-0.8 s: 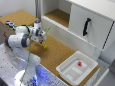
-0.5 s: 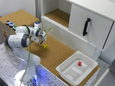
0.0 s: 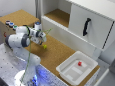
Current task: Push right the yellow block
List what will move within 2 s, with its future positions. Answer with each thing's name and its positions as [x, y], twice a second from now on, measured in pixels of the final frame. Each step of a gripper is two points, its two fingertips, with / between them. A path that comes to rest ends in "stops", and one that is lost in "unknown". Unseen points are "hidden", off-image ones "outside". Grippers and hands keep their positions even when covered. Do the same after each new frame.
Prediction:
yellow block: [45, 47] [45, 47] [46, 47] [50, 50] [54, 53]
gripper: [43, 42]/[38, 40] [42, 42]/[41, 42] [45, 44]/[45, 44] [49, 47]/[49, 47] [53, 50]/[53, 49]

